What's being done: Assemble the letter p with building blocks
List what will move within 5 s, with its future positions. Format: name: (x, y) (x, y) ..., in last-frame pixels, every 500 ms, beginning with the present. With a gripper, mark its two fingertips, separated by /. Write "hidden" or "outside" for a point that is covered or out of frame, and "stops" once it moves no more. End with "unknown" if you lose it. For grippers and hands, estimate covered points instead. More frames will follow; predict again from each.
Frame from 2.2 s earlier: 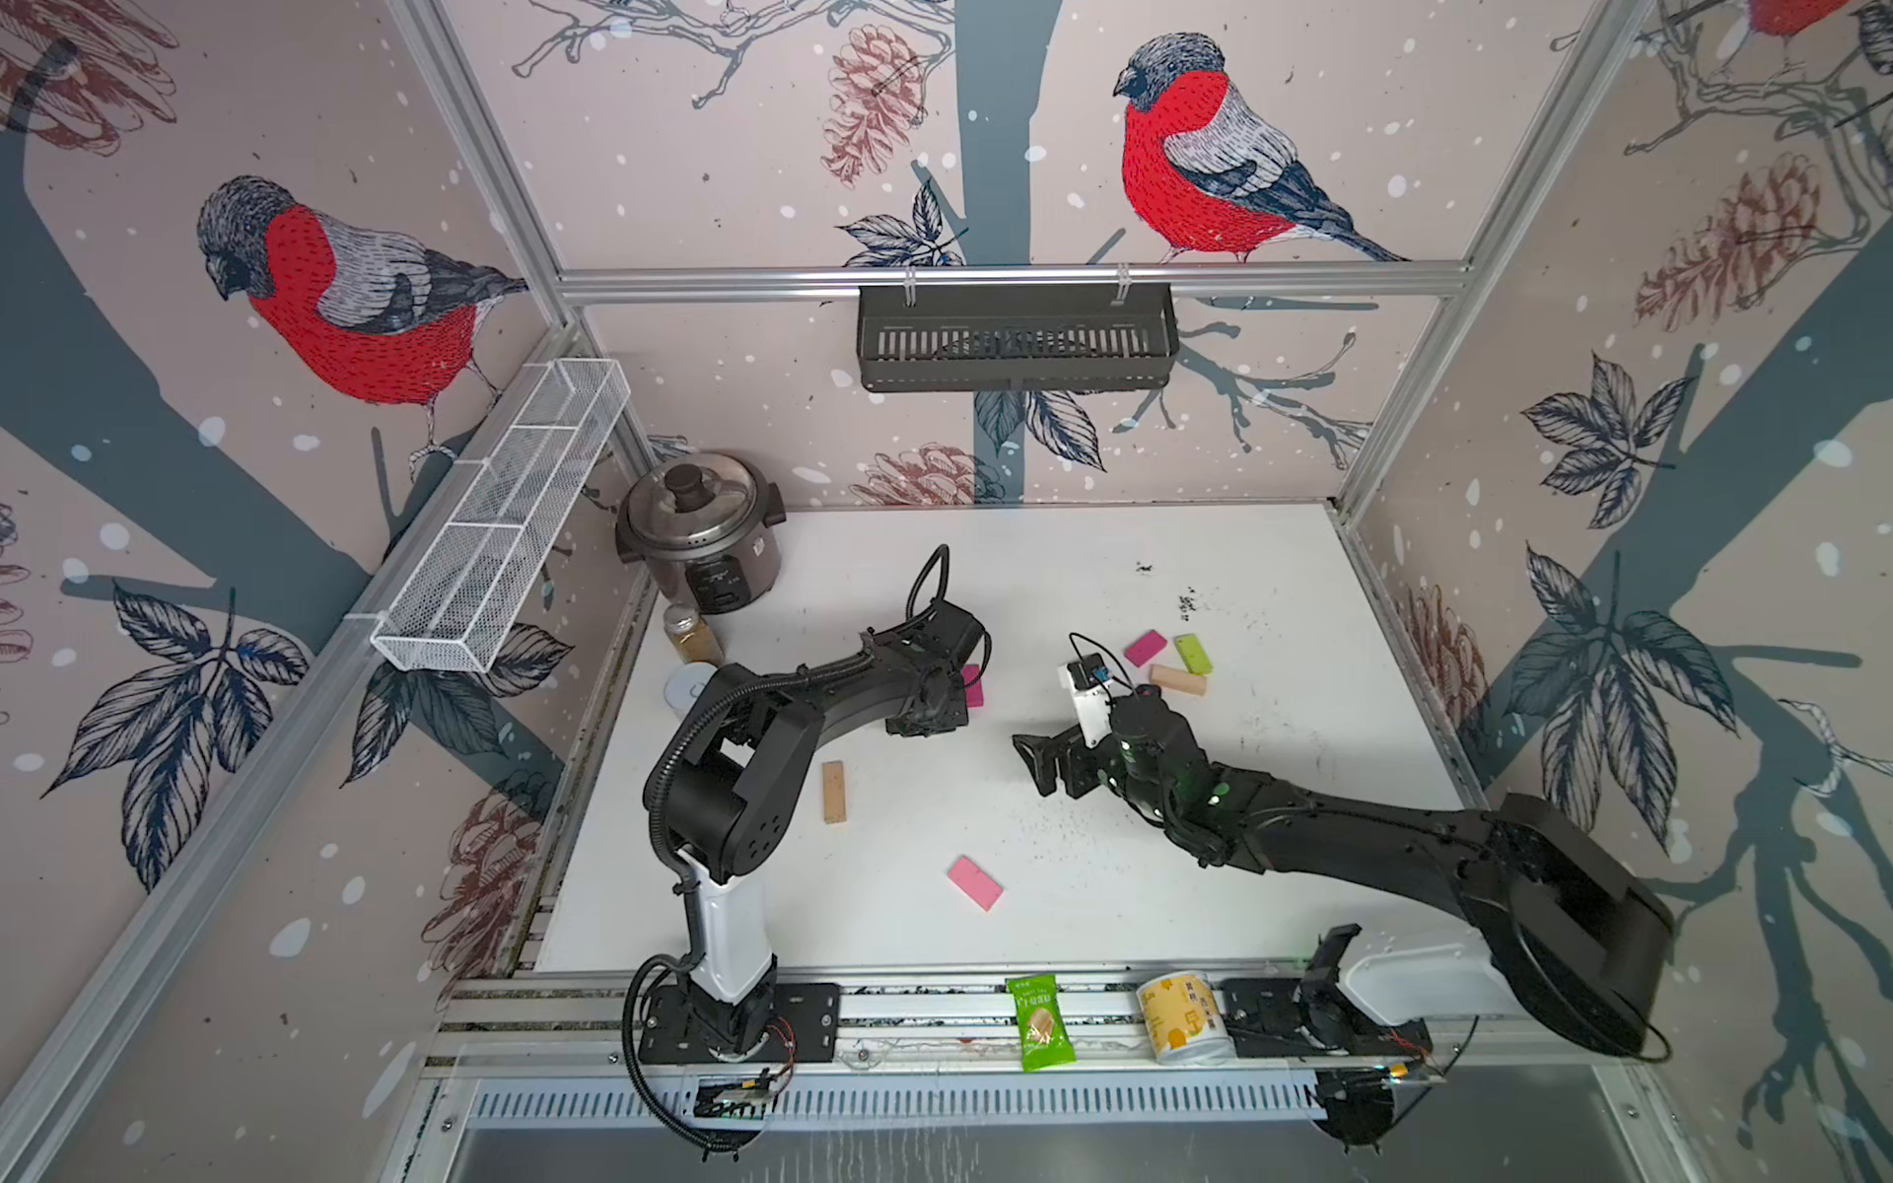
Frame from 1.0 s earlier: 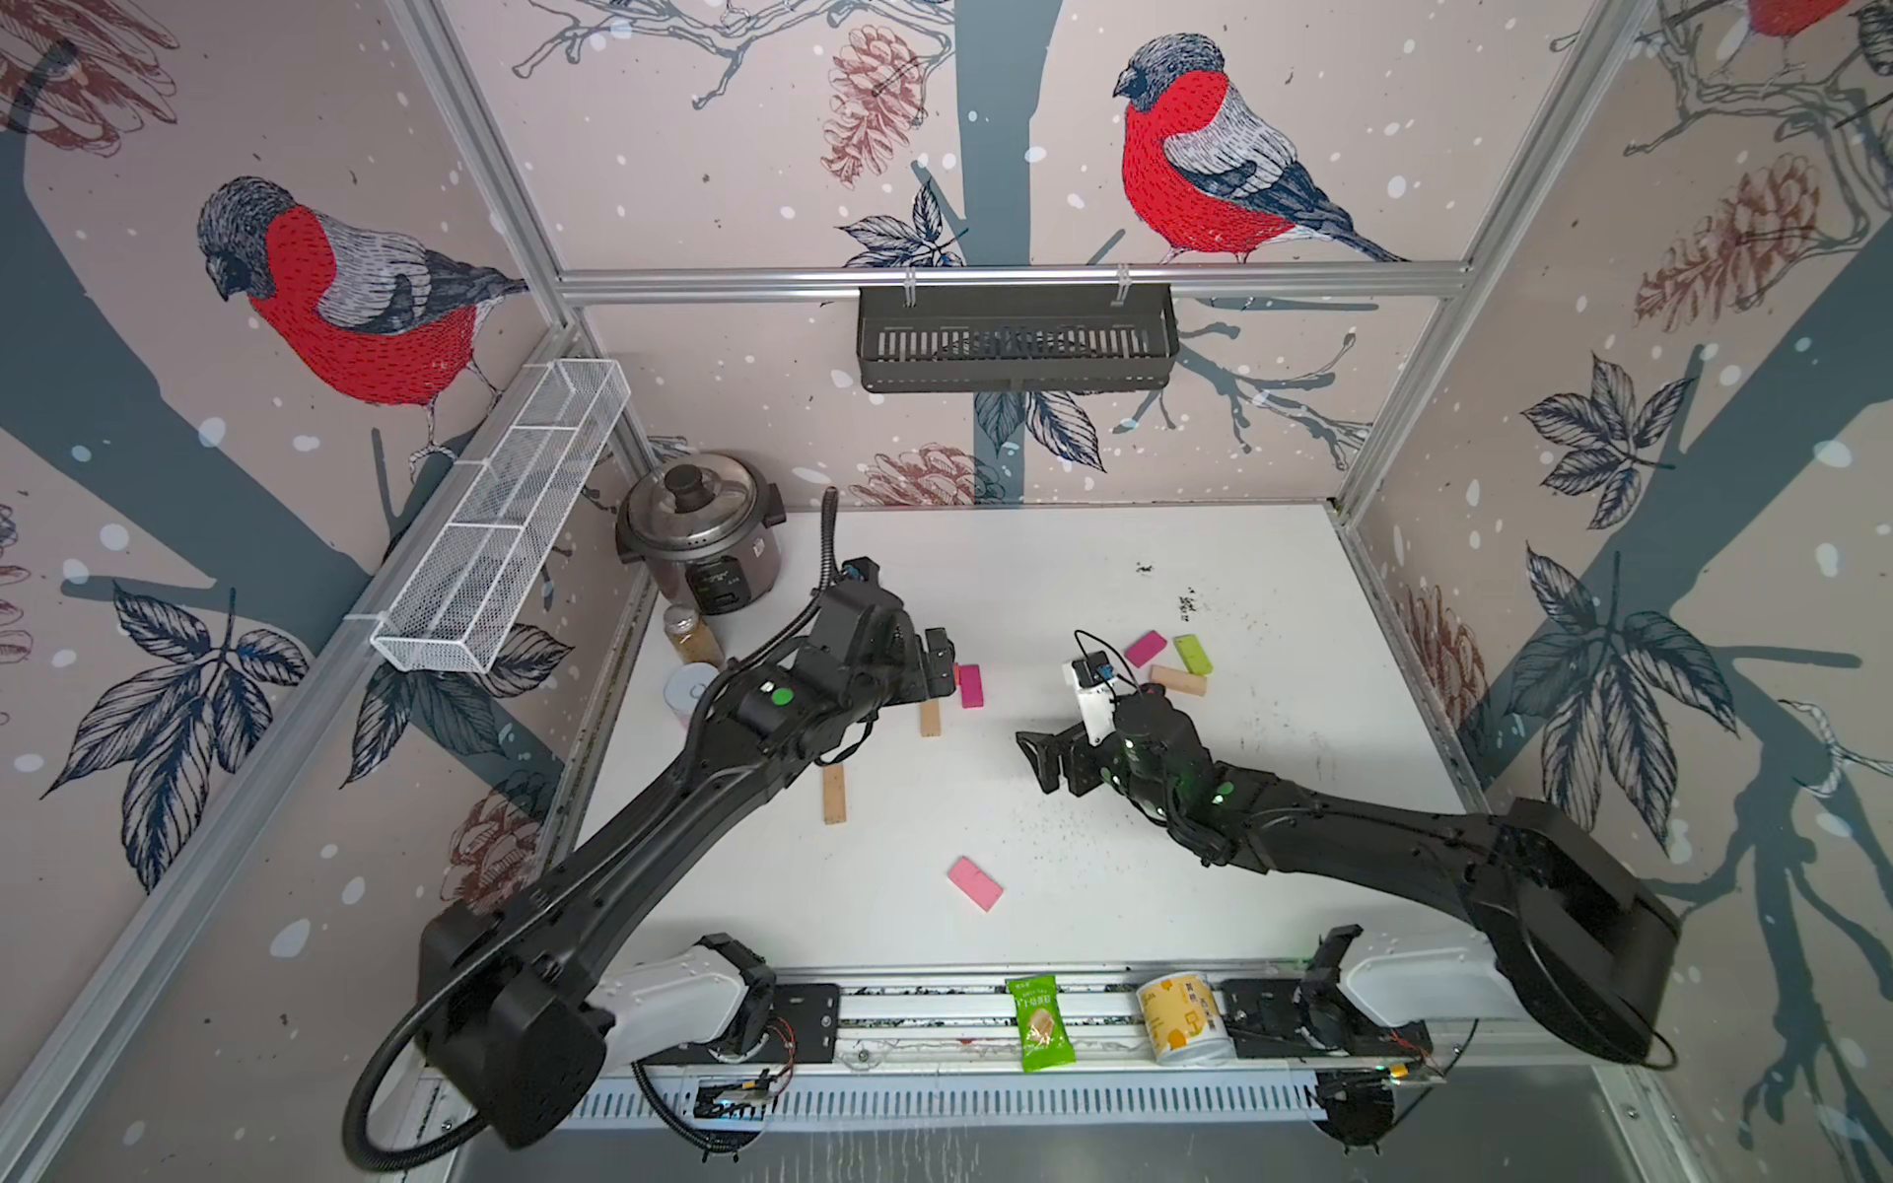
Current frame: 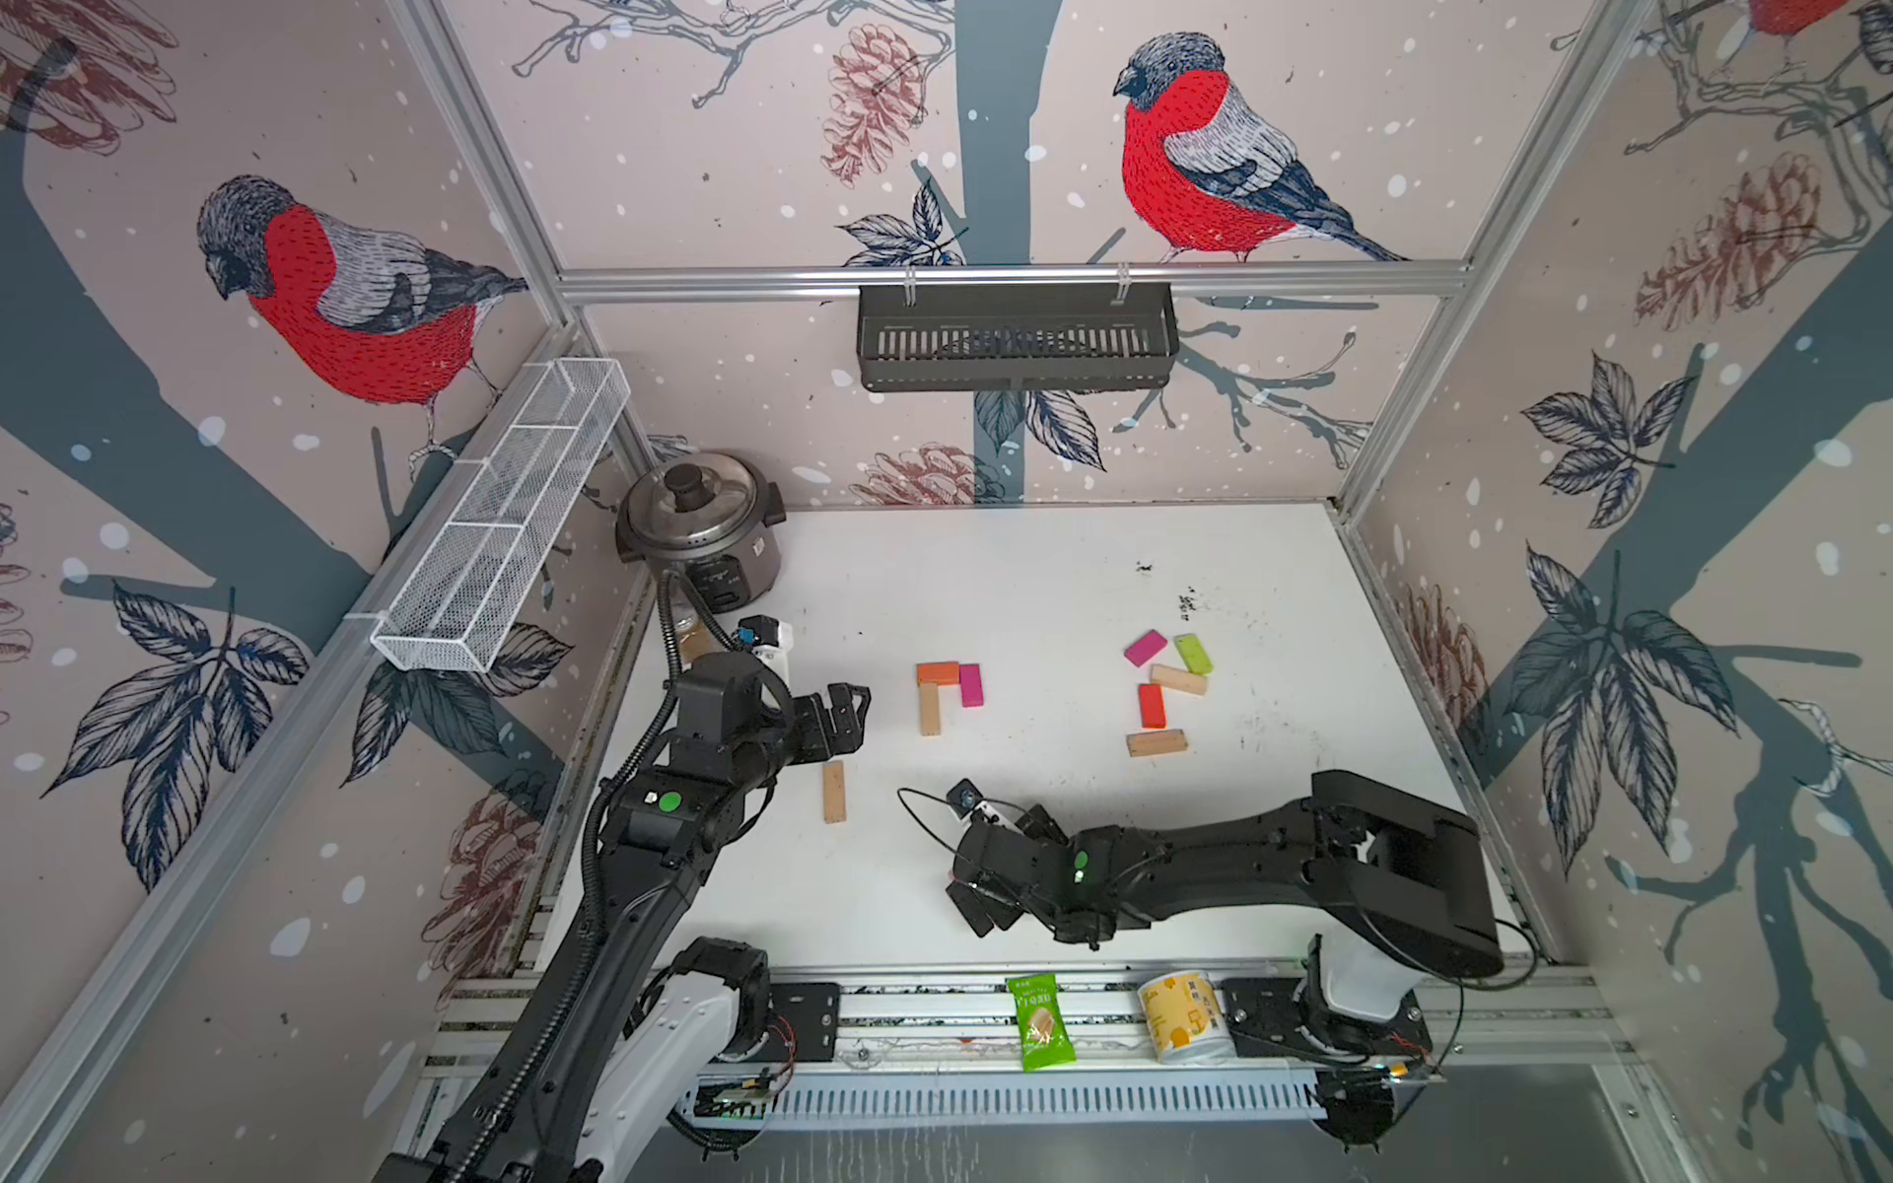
pink block: hidden (985, 875) hidden hidden (1026, 822) (1003, 834) hidden hidden hidden hidden hidden
robot's right gripper: (957, 886)/(1015, 831) (985, 886)/(1046, 837) (1012, 812)/(1078, 782) (1033, 848)/(1079, 825) (1011, 860)/(1054, 840) (959, 845)/(1000, 824) (997, 819)/(1059, 803) (985, 829)/(1046, 814) (983, 829)/(1036, 814) (984, 822)/(1027, 810) (976, 754)/(1018, 747)

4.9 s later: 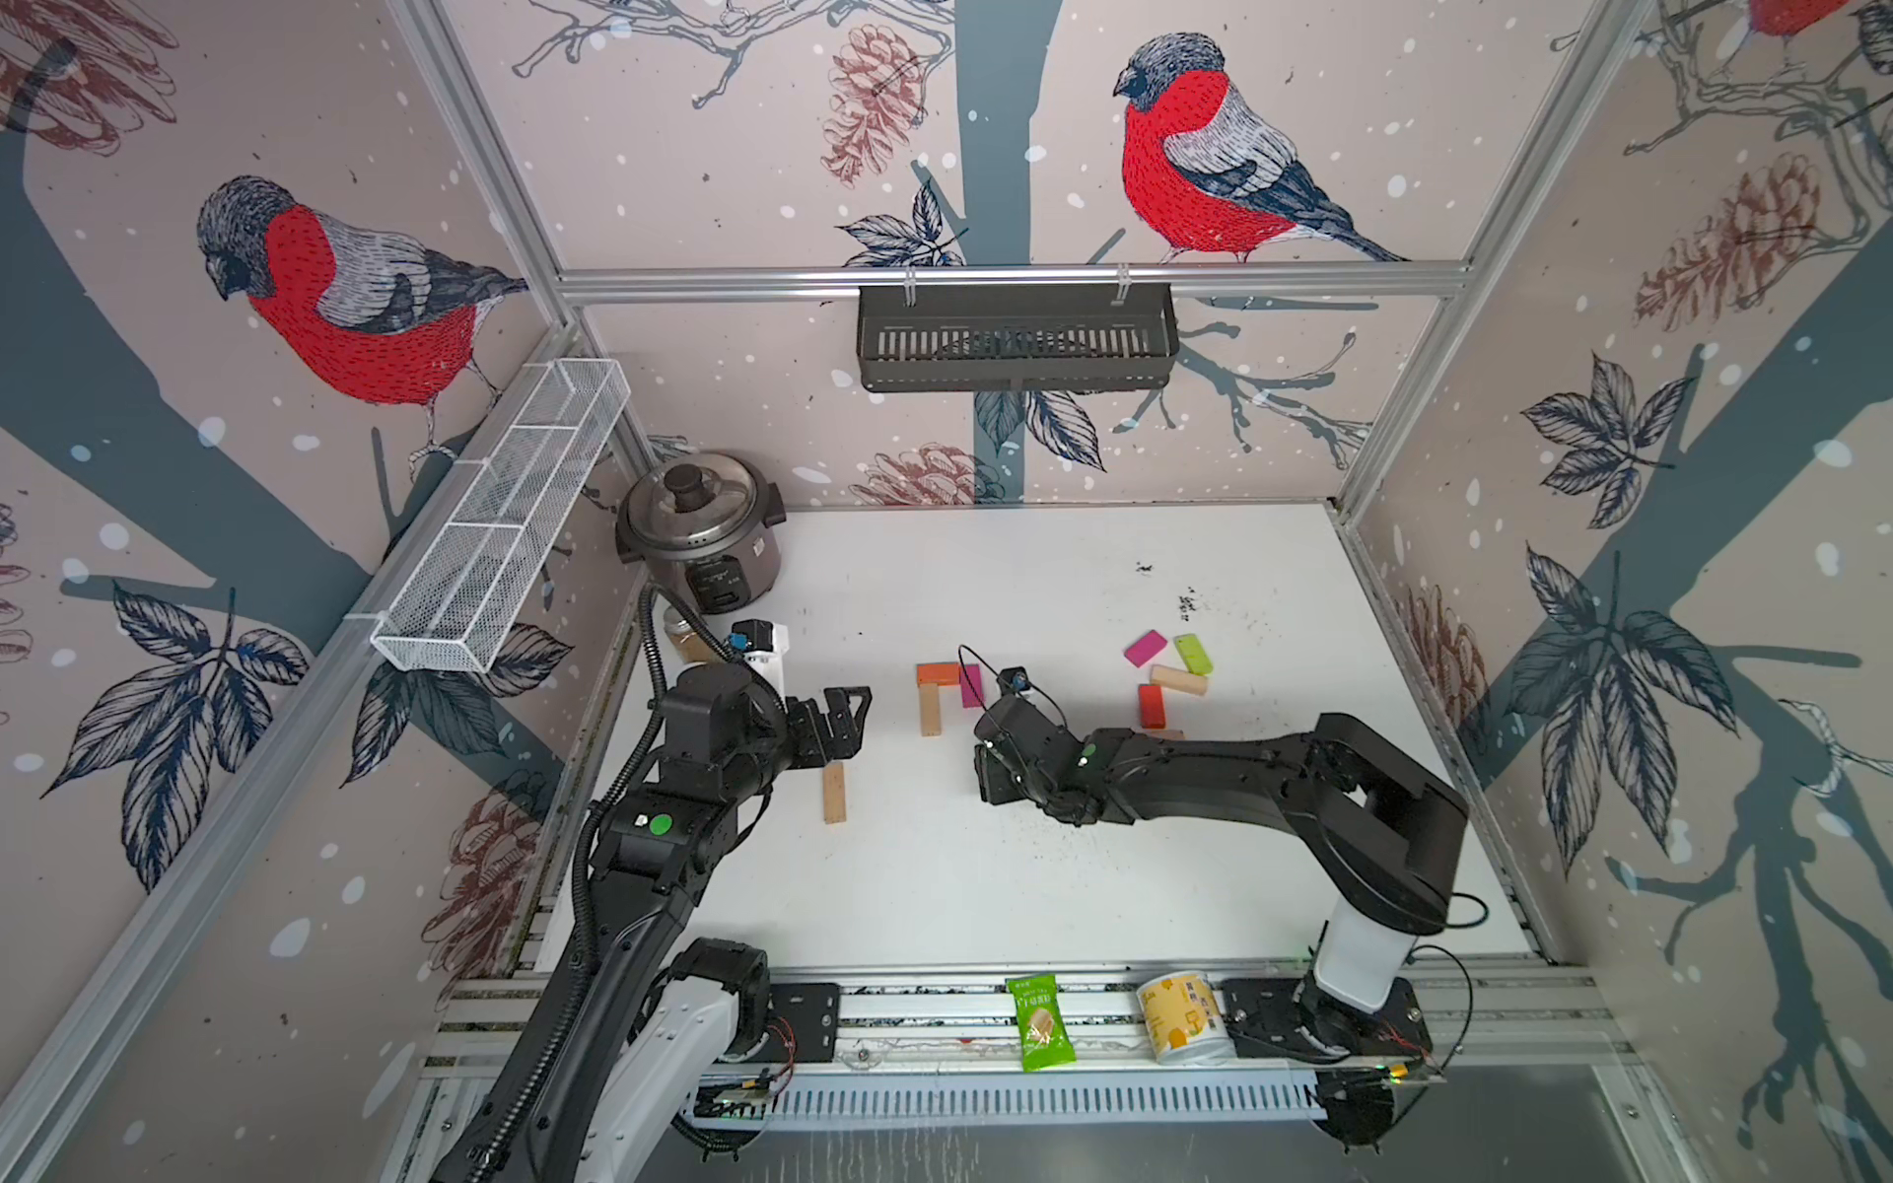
robot's left gripper: (799, 701)/(867, 693) (797, 700)/(865, 692) (796, 700)/(864, 691) (796, 700)/(864, 692) (795, 700)/(864, 692) (795, 700)/(863, 691) (794, 700)/(862, 691) (794, 700)/(862, 691) (818, 702)/(882, 699) (842, 710)/(902, 709) (842, 710)/(901, 709)
robot's right gripper: (977, 763)/(1019, 755) (970, 738)/(1011, 731) (969, 726)/(1009, 719) (967, 720)/(1007, 713) (963, 716)/(1003, 710) (957, 721)/(997, 715) (952, 723)/(1000, 715) (951, 691)/(1000, 683) (1017, 700)/(1030, 697) (1006, 714)/(1017, 712) (1000, 715)/(1011, 713)

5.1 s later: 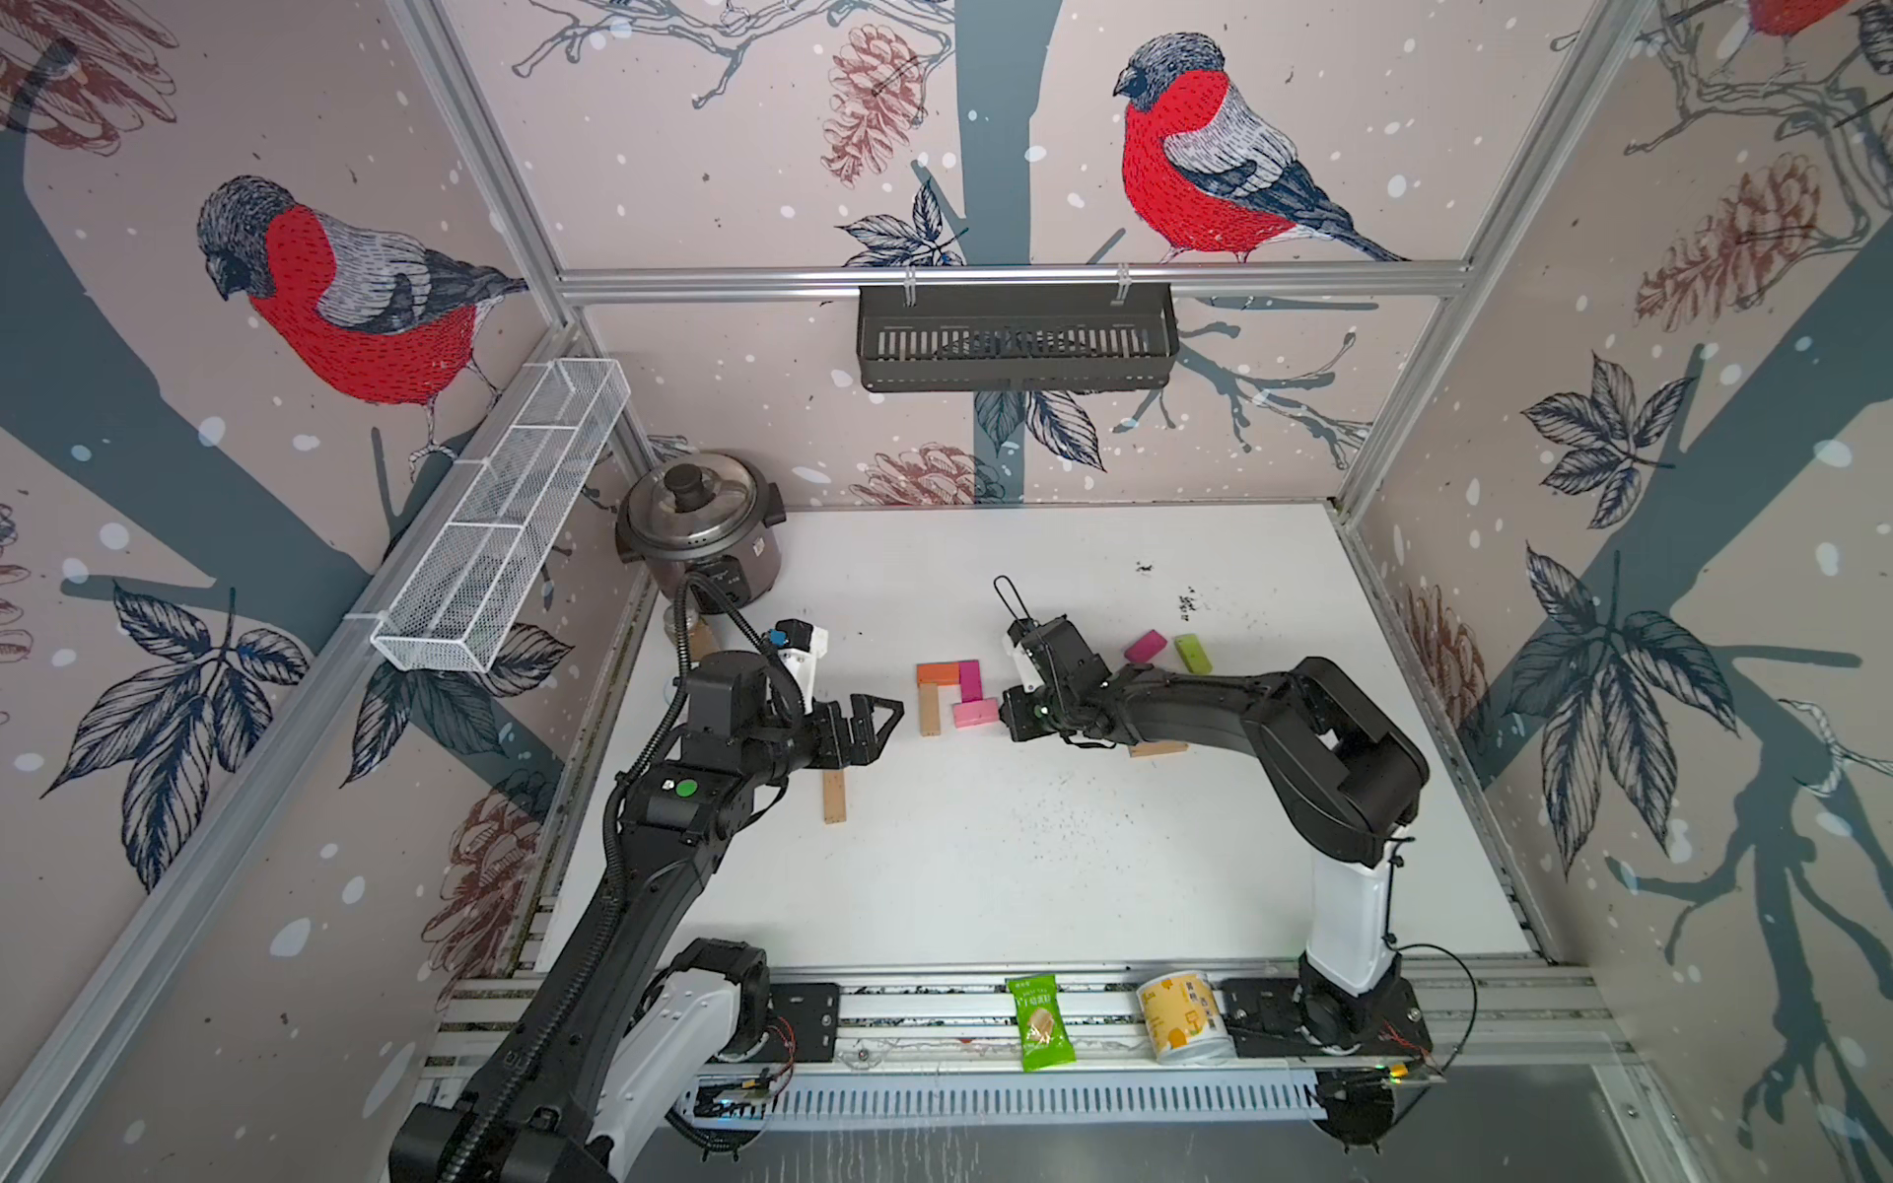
robot's left gripper: (842, 710)/(901, 709) (841, 709)/(900, 708) (840, 709)/(899, 707) (840, 709)/(899, 707) (837, 709)/(898, 707) (824, 712)/(889, 702) (803, 804)/(864, 767) (807, 816)/(865, 784) (826, 807)/(872, 790) (825, 808)/(858, 796) (826, 809)/(847, 801)
robot's right gripper: (998, 716)/(1010, 713) (989, 717)/(999, 714) (986, 715)/(997, 712) (983, 715)/(994, 712) (998, 709)/(1011, 706) (1024, 692)/(1051, 687) (1052, 676)/(1105, 663) (1078, 736)/(1133, 717) stops

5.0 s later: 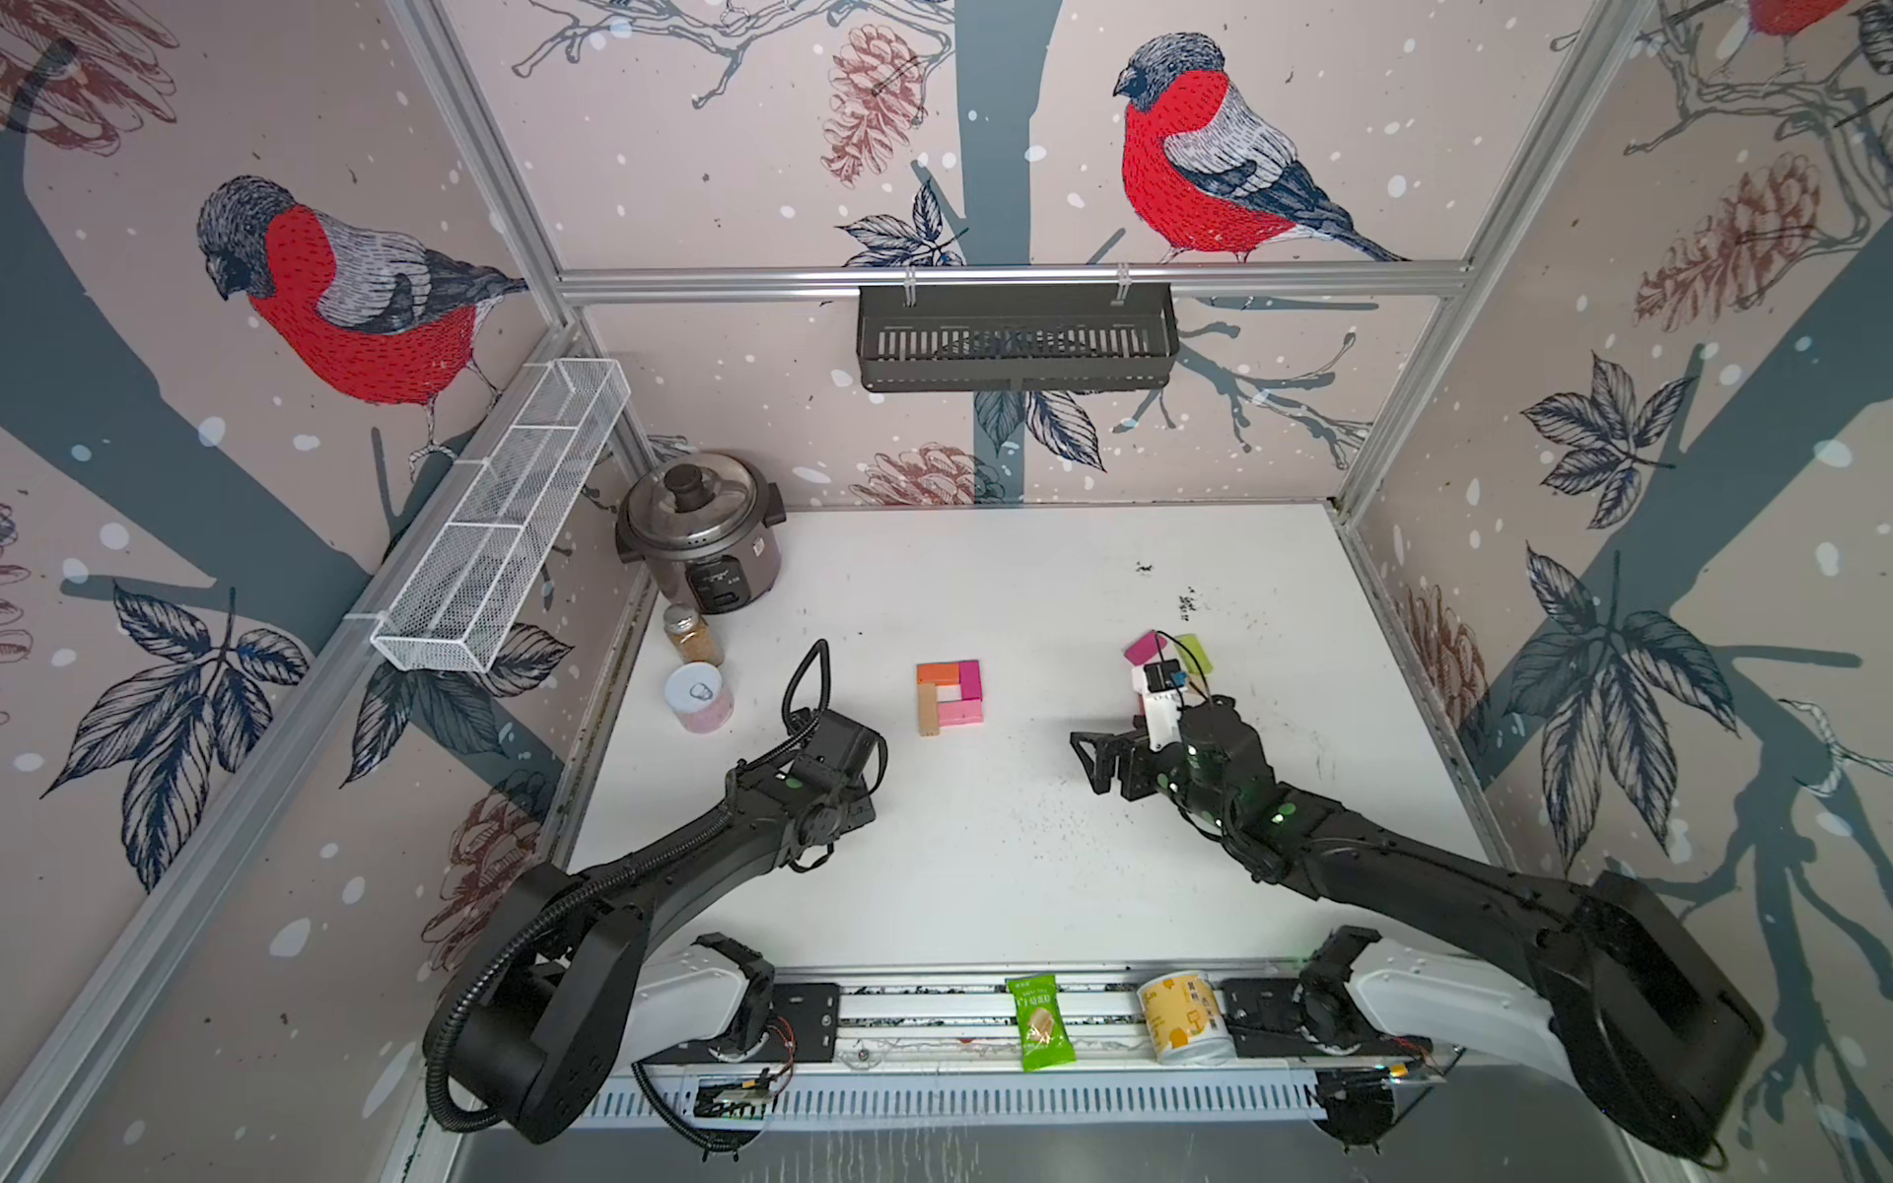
robot's left gripper: (826, 809)/(847, 801) (837, 793)/(857, 786) (909, 800)/(929, 799) (925, 793)/(945, 791) (918, 786)/(937, 783) stops
robot's right gripper: (1073, 737)/(1132, 721) (1070, 735)/(1130, 718) (1070, 733)/(1131, 717) (1067, 733)/(1127, 716) (1063, 735)/(1123, 716) (1051, 748)/(1104, 719) (1042, 753)/(1095, 722) stops

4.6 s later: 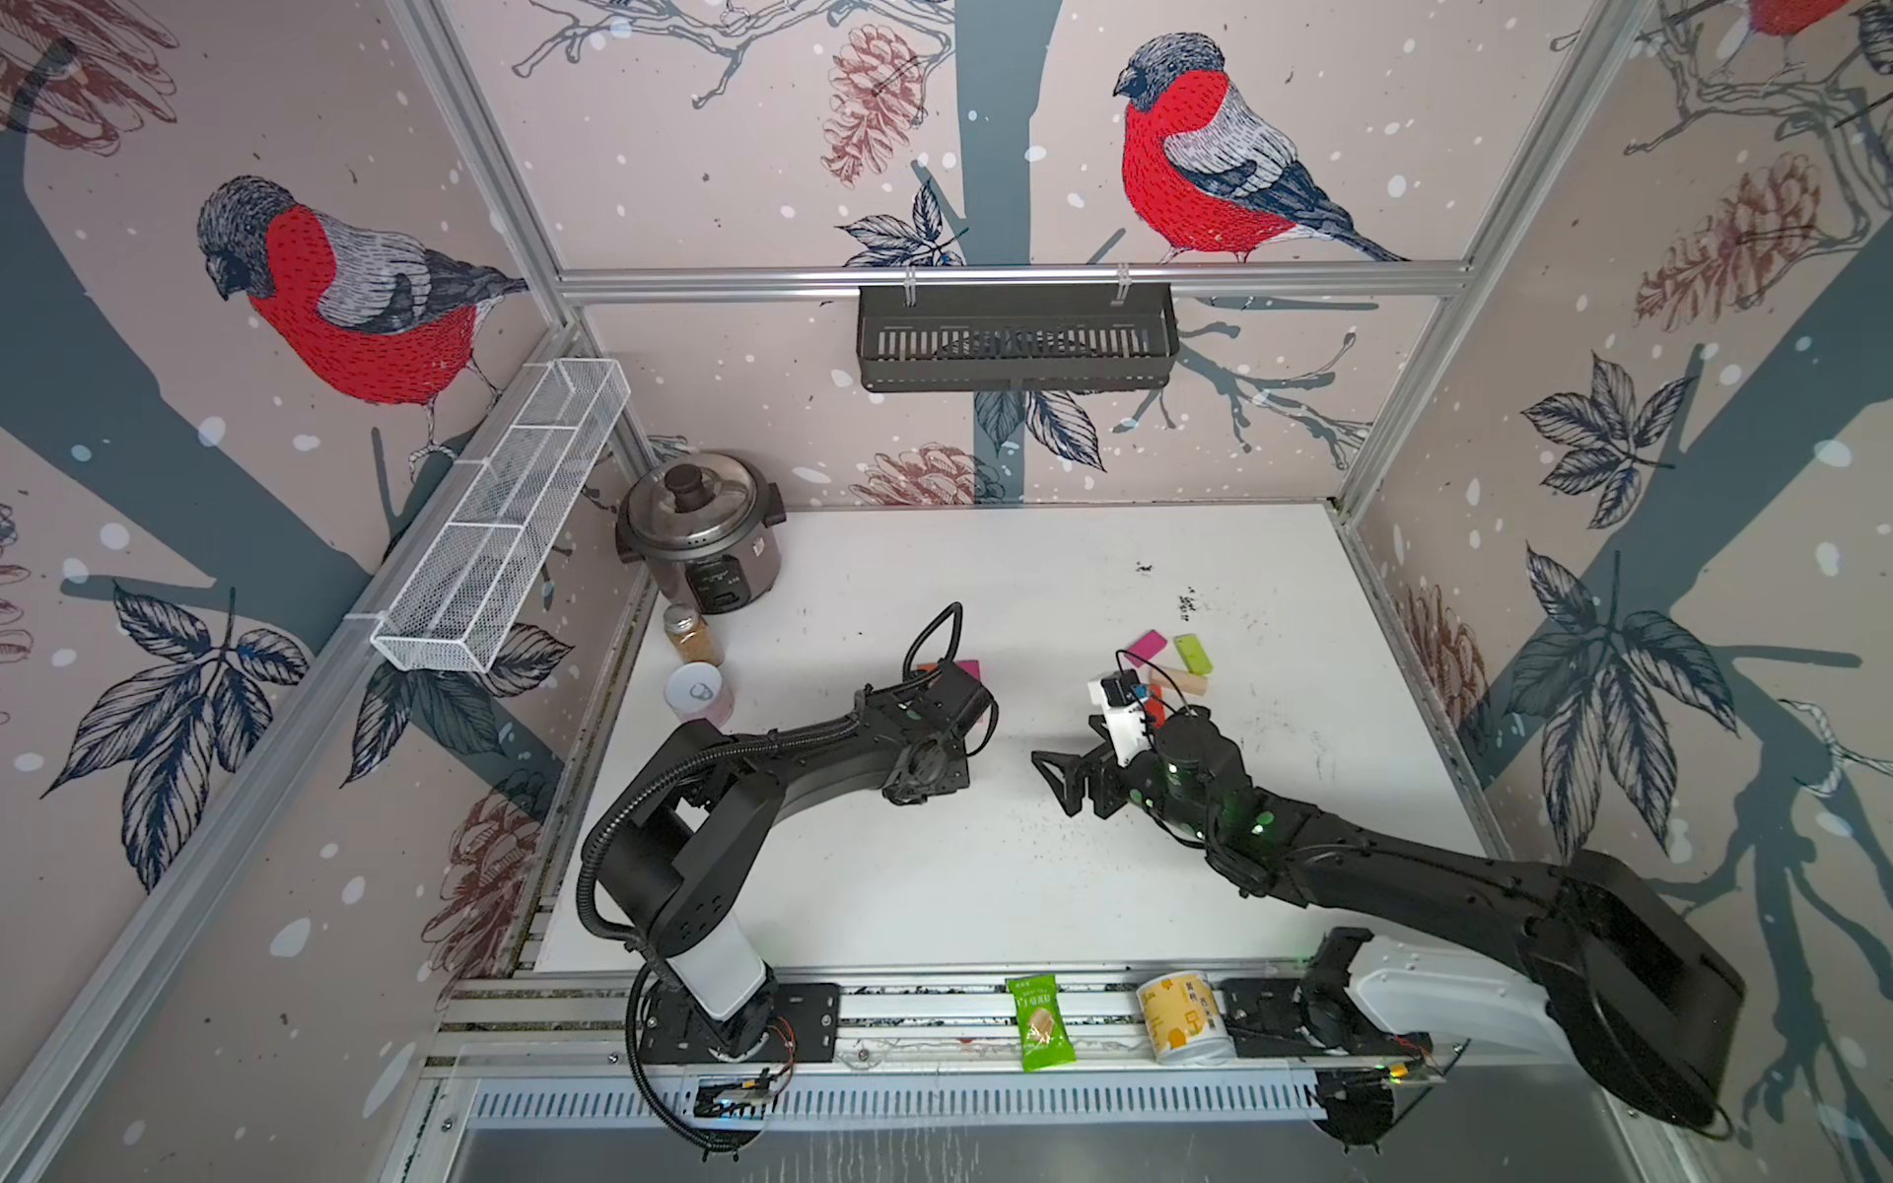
robot's left gripper: (921, 776)/(940, 773) (922, 775)/(941, 772) (916, 775)/(946, 771) (907, 769)/(962, 761) (892, 731)/(965, 719) (870, 663)/(946, 664) (876, 608)/(952, 619) (862, 617)/(928, 619) (898, 622)/(953, 631) stops
robot's right gripper: (1034, 756)/(1088, 722) (1032, 756)/(1087, 722) (1032, 755)/(1087, 721) (1031, 756)/(1086, 721) (1034, 752)/(1089, 718) (1054, 739)/(1111, 709) (1083, 720)/(1142, 701) (1132, 667)/(1192, 676) (1126, 610)/(1184, 627) (1112, 622)/(1169, 633) (1092, 645)/(1150, 649)

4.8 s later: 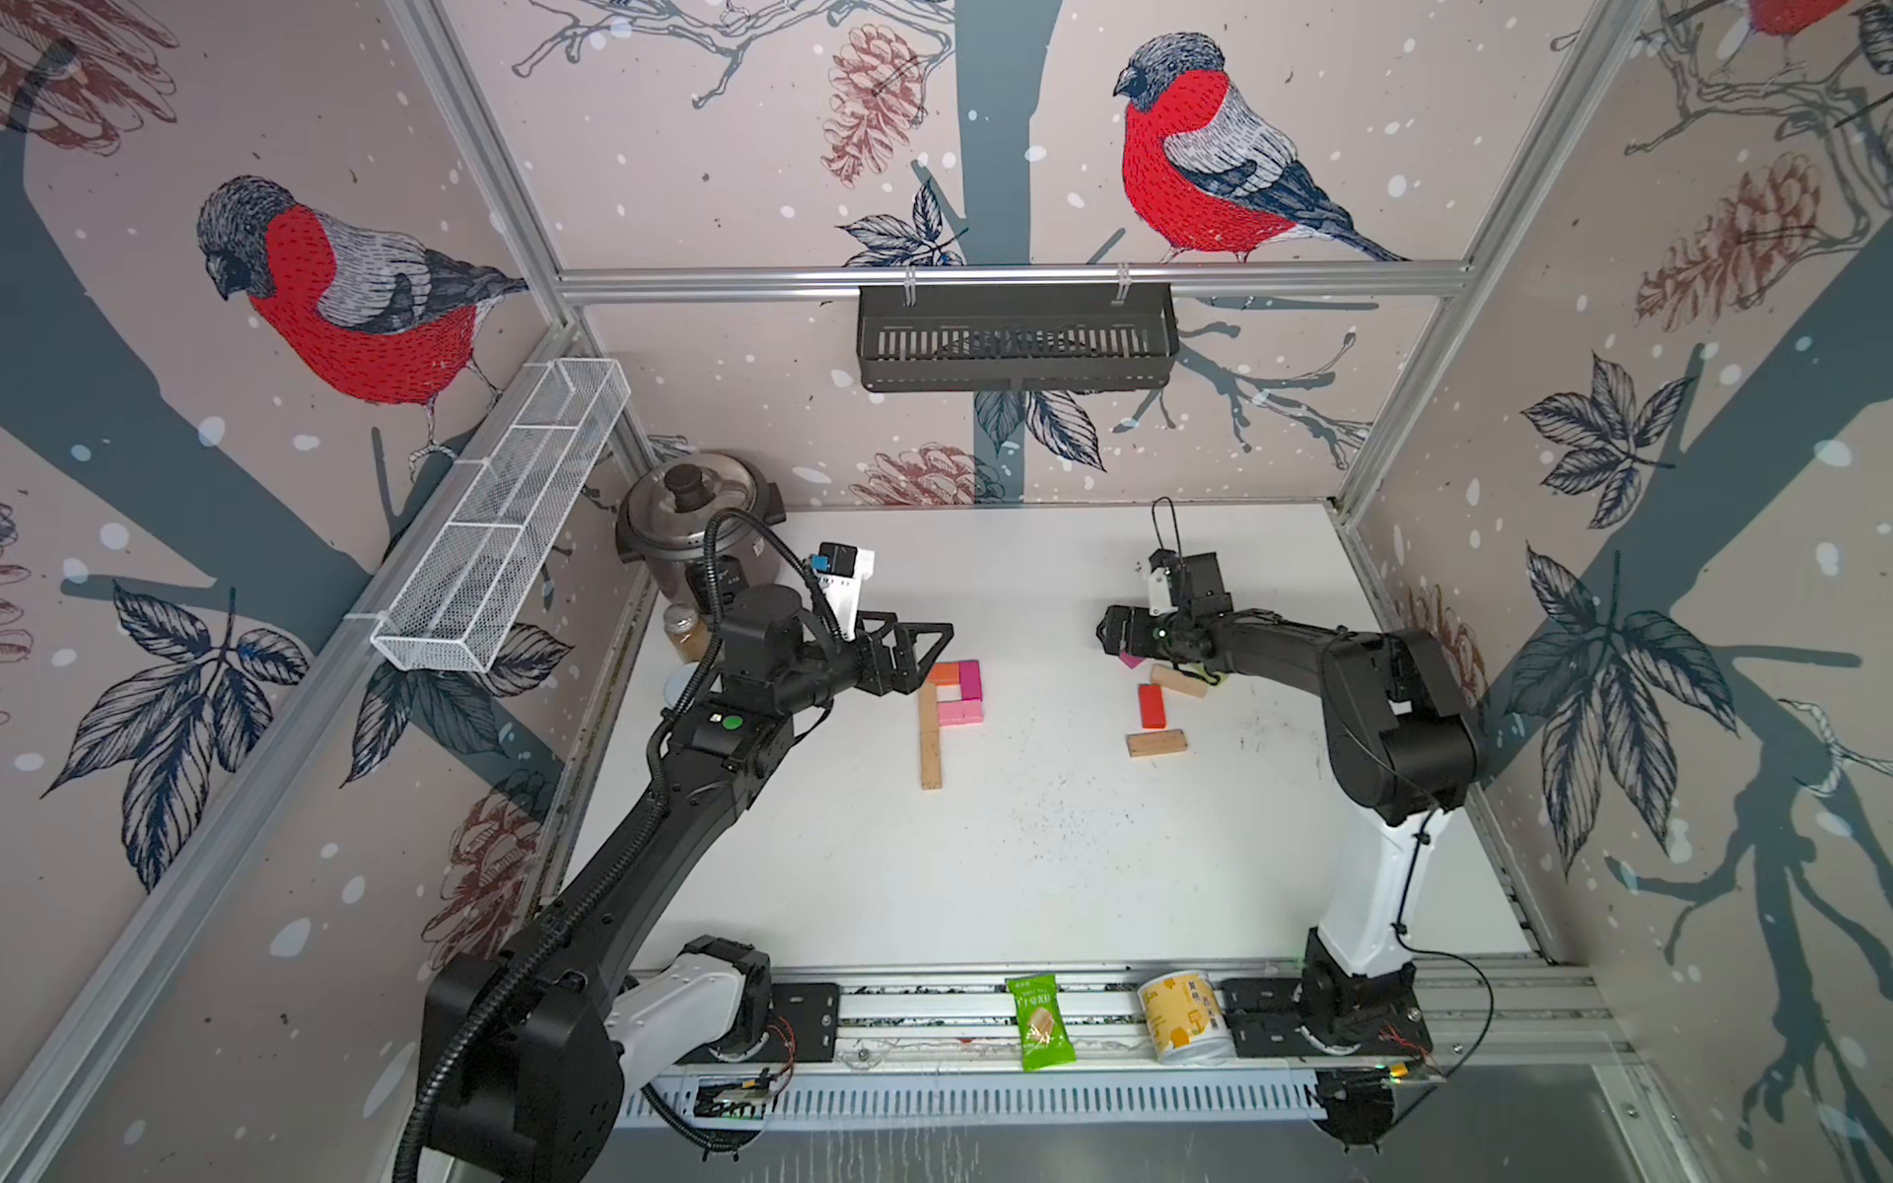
magenta block: (1136, 651) hidden hidden hidden hidden hidden hidden (1059, 671) stops
robot's right gripper: (1098, 632)/(1154, 639) (1089, 655)/(1147, 656) (1100, 655)/(1146, 655) (1085, 662)/(1125, 661) (1034, 659)/(1074, 659) (1037, 671)/(1078, 671) (1028, 668)/(1083, 667) (1126, 623)/(1189, 636) (1184, 653)/(1244, 673) (1188, 666)/(1240, 683) (1200, 656)/(1242, 671)

